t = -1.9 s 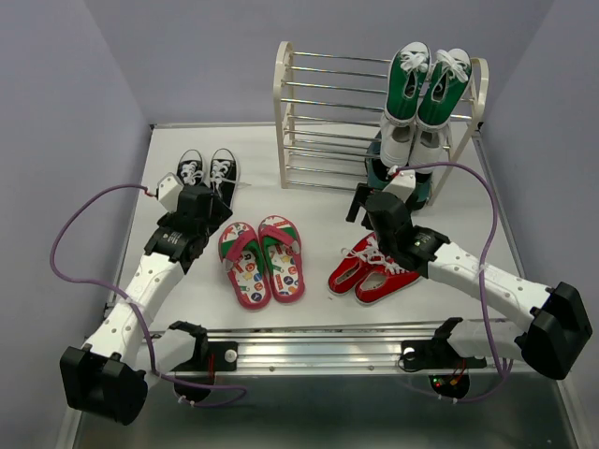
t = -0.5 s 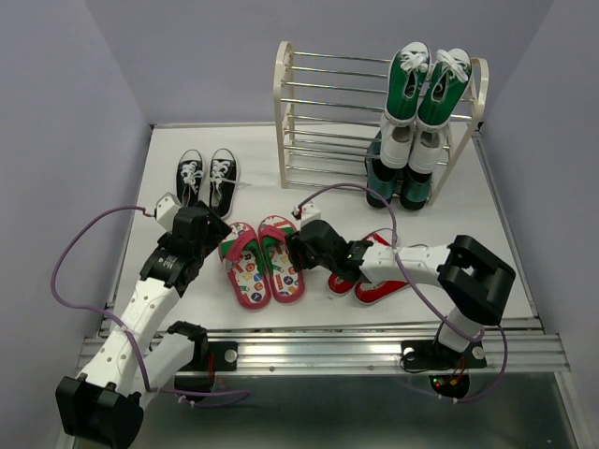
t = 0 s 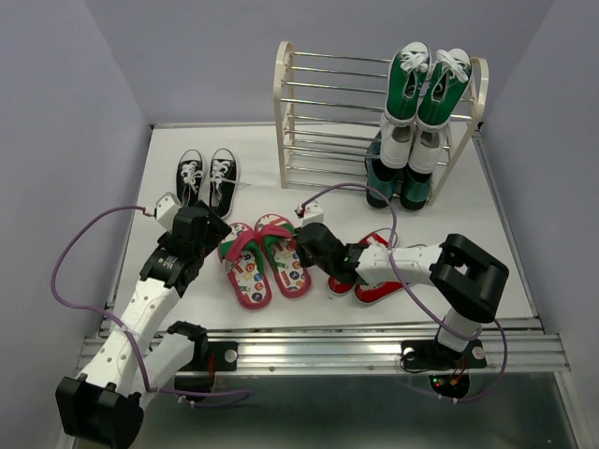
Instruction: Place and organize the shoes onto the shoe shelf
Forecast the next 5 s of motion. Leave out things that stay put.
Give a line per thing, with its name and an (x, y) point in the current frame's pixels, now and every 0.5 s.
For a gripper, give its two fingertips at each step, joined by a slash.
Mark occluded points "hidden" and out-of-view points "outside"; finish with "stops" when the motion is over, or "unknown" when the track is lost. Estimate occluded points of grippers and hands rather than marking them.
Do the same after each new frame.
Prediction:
pink patterned flip-flop: (283, 255) (303, 235) (319, 211) (332, 189) (336, 178) (342, 171) (344, 169) stops
robot's left gripper: (199, 245)/(223, 224) (204, 238)/(227, 217) (205, 235)/(228, 214) (204, 234)/(227, 213) (204, 232)/(227, 211) (202, 232)/(226, 212) (202, 232)/(226, 211) (202, 231)/(225, 211) (202, 229)/(226, 209) (203, 230)/(227, 210) (214, 257)/(237, 236)
robot's right gripper: (296, 248)/(298, 247) (319, 228)/(322, 228) (334, 207)/(336, 207) (345, 186)/(348, 186) (349, 173)/(351, 173) (355, 168)/(357, 169) (358, 165)/(360, 165) (359, 165)/(361, 166) (357, 163)/(360, 164) (345, 155)/(367, 166) (322, 166)/(352, 171)

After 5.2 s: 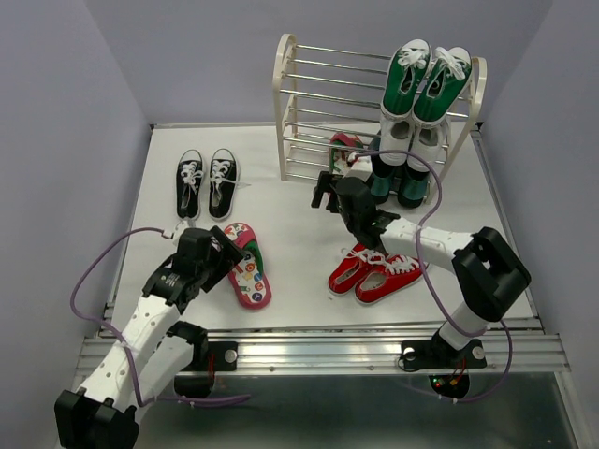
pink patterned flip-flop: (244, 265) (245, 264) (246, 262) (249, 255) (268, 242) (285, 230) (289, 235) (286, 238) (286, 231) (286, 218) (286, 204)
robot's left gripper: (221, 273)/(244, 253) (226, 280)/(243, 261) (229, 270)/(229, 270) (235, 259)/(235, 259) (258, 228)/(258, 228) (277, 222)/(277, 222) (279, 234)/(279, 234) (260, 237)/(280, 235) (266, 235)/(277, 234) (268, 223)/(268, 223) (271, 199)/(271, 199)
robot's right gripper: (316, 188)/(346, 191) (325, 192)/(356, 196) (328, 192)/(358, 196) (334, 194)/(365, 199) (353, 197)/(385, 202) (357, 197)/(389, 202) (357, 197)/(390, 201) (357, 197)/(389, 202) (357, 198)/(389, 202) (359, 200)/(392, 204) (363, 197)/(396, 202)

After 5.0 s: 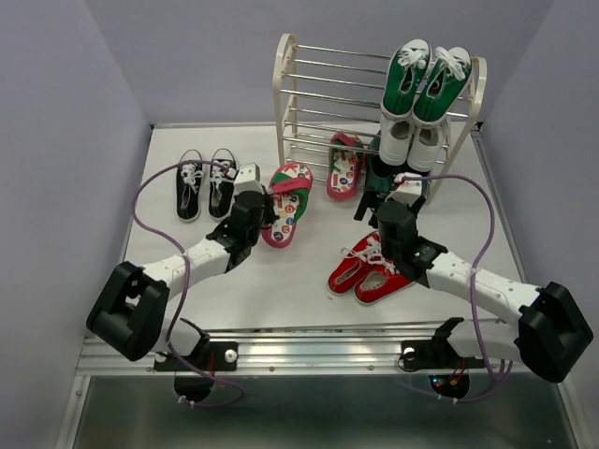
pink patterned flip-flop: (344, 166) (345, 162) (346, 159) (346, 157) (346, 157) (346, 157) (347, 158) (348, 160) (353, 166) (358, 173) (358, 173)
pink patterned flip-flop: (286, 204) (293, 193) (300, 184) (304, 176) (304, 171) (305, 168) (304, 168) (305, 170) (308, 176) (313, 178) (320, 167)
cream shoe shelf with metal bars: (376, 119) (377, 116) (378, 113) (378, 112) (378, 112) (379, 112) (381, 114) (383, 115) (388, 122) (395, 129) (395, 129)
green sneaker: (405, 80) (406, 78) (407, 75) (407, 74) (407, 74) (408, 74) (410, 75) (413, 77) (418, 85) (425, 94) (425, 94)
green sneaker: (442, 87) (442, 86) (442, 84) (442, 83) (442, 83) (442, 83) (445, 84) (447, 86) (453, 96) (461, 105) (461, 105)
white sneaker: (398, 129) (398, 127) (398, 124) (398, 123) (398, 123) (398, 124) (400, 125) (402, 127) (406, 135) (412, 144) (412, 144)
white sneaker: (429, 137) (428, 135) (428, 133) (428, 133) (428, 133) (428, 133) (430, 133) (432, 136) (437, 146) (443, 155) (443, 155)
dark teal shoe: (382, 167) (382, 166) (382, 164) (382, 163) (382, 163) (382, 163) (383, 163) (384, 166) (388, 174) (393, 181) (393, 181)
dark teal shoe: (416, 173) (415, 172) (415, 171) (415, 170) (415, 170) (415, 170) (417, 171) (418, 173) (422, 182) (428, 191) (428, 191)
robot's left gripper: (271, 199)/(271, 199) (283, 175)/(283, 175) (290, 171)/(290, 171) (289, 169)/(289, 169) (293, 162)/(293, 162) (292, 160)/(292, 160) (293, 163)/(293, 163) (290, 161)/(290, 161) (295, 170)/(295, 170) (298, 172)/(298, 172) (306, 160)/(306, 160)
robot's right gripper: (363, 197)/(396, 202) (370, 194)/(403, 201) (380, 198)/(414, 205) (397, 197)/(431, 208) (439, 182)/(471, 198) (447, 149)/(481, 160) (455, 132)/(473, 137) (460, 134)/(467, 135) (466, 149)/(473, 150) (472, 158)/(480, 159) (472, 157)/(479, 159)

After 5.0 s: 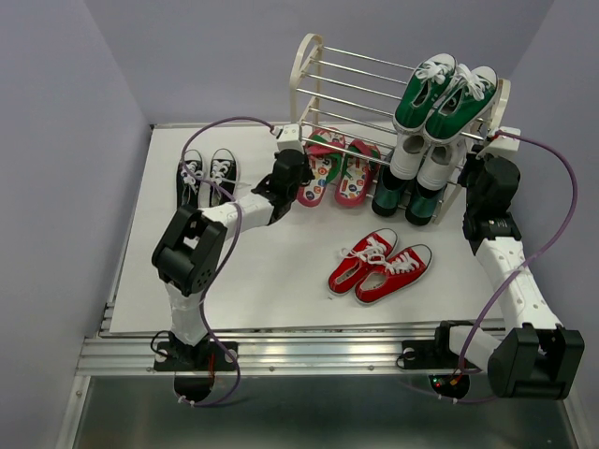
pink patterned flip-flop: (358, 173) (358, 173) (358, 173) (358, 173) (359, 171) (359, 170) (359, 170) (358, 171) (350, 176) (341, 181) (340, 181)
pink patterned flip-flop: (320, 167) (326, 160) (328, 156) (328, 153) (324, 158) (323, 158) (322, 158) (321, 159) (311, 168) (300, 178) (299, 178)
cream shoe shelf with metal bars: (395, 129) (395, 129) (395, 129) (395, 129) (397, 127) (396, 126) (396, 126) (393, 127) (383, 130) (373, 133) (373, 134)
green sneaker: (425, 94) (425, 92) (425, 92) (425, 92) (426, 91) (425, 91) (425, 91) (422, 91) (411, 92) (401, 93) (401, 93)
green sneaker: (461, 105) (461, 104) (461, 103) (461, 103) (461, 103) (460, 102) (459, 102) (458, 102) (448, 99) (438, 97) (438, 97)
white sneaker: (412, 144) (412, 143) (413, 143) (413, 143) (413, 142) (413, 141) (412, 141) (411, 142) (403, 143) (394, 143) (394, 143)
white sneaker: (443, 155) (443, 154) (444, 153) (444, 153) (444, 153) (443, 152) (442, 152) (441, 152) (433, 151) (426, 148) (426, 148)
dark teal shoe: (393, 181) (394, 181) (394, 181) (394, 181) (394, 179) (394, 179) (394, 179) (393, 179) (387, 180) (379, 180) (379, 180)
dark teal shoe: (428, 191) (428, 190) (429, 190) (429, 190) (429, 189) (429, 189) (429, 189) (428, 189) (422, 186) (415, 182) (415, 182)
robot's left gripper: (306, 160)/(306, 160) (311, 154)/(311, 154) (314, 148)/(314, 148) (311, 148)/(315, 147) (307, 148)/(326, 147) (293, 147)/(318, 147) (270, 105)/(299, 106) (295, 98)/(299, 99) (279, 118)/(285, 118) (257, 130)/(281, 129) (252, 169)/(282, 166)
robot's right gripper: (472, 157)/(479, 159) (470, 155)/(478, 156) (470, 155)/(477, 156) (470, 155)/(477, 156) (469, 155)/(476, 156) (468, 155)/(476, 156) (465, 154)/(473, 155) (463, 154)/(470, 155) (457, 150)/(464, 150) (444, 145)/(458, 144) (443, 158)/(478, 164)

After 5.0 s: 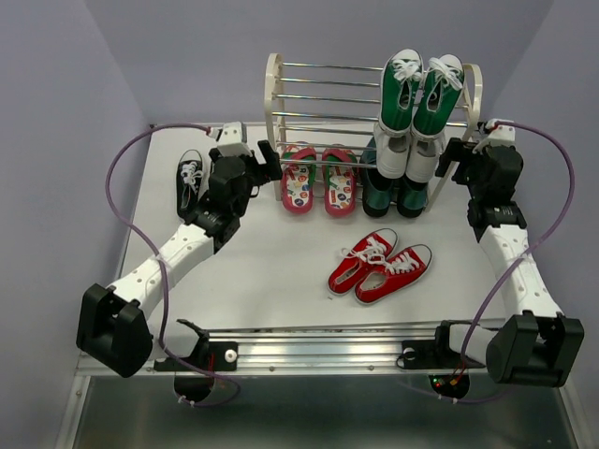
red sneaker: (362, 261) (362, 261) (362, 261) (362, 261) (363, 261) (359, 259) (345, 247) (323, 212) (319, 180) (318, 145) (311, 123)
robot's left gripper: (246, 158)/(278, 154) (300, 243)/(325, 256) (318, 274)/(341, 294) (332, 266)/(351, 282) (334, 269)/(350, 282) (344, 276)/(344, 276) (327, 262)/(328, 263) (306, 239)/(306, 239) (311, 207)/(312, 207) (314, 168)/(315, 168) (306, 151)/(307, 151)
robot's right gripper: (440, 155)/(475, 159) (454, 187)/(484, 205) (438, 204)/(467, 220) (437, 204)/(467, 220) (440, 203)/(469, 220) (443, 203)/(473, 220) (449, 202)/(480, 220) stops

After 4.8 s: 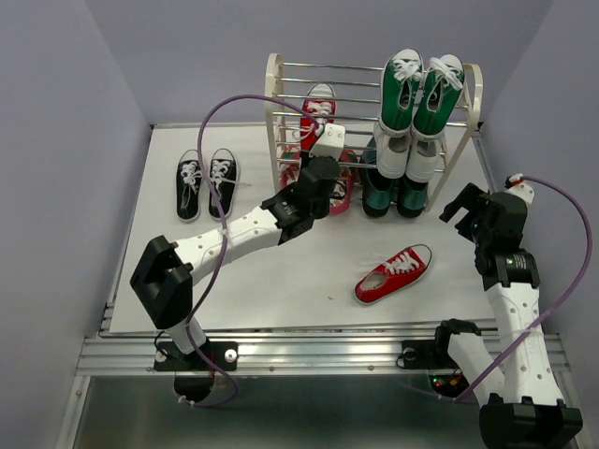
red sneaker: (317, 126) (304, 119) (298, 118) (297, 125) stops
robot's left gripper: (315, 154)/(316, 154) (303, 147)/(303, 147) (298, 144)/(299, 144) (297, 143)/(299, 143) (291, 137)/(309, 139) (292, 152)/(329, 156) (281, 201)/(315, 204) (267, 231)/(298, 229) (259, 239)/(290, 237) stops
robot's right gripper: (449, 205)/(479, 224) (449, 205)/(479, 224) (449, 205)/(479, 224) (449, 205)/(479, 224) (448, 205)/(479, 223) (436, 220)/(466, 238) (415, 249)/(443, 266) (354, 266)/(388, 270) (347, 282)/(381, 291) (355, 287)/(382, 297) (362, 285)/(376, 291)

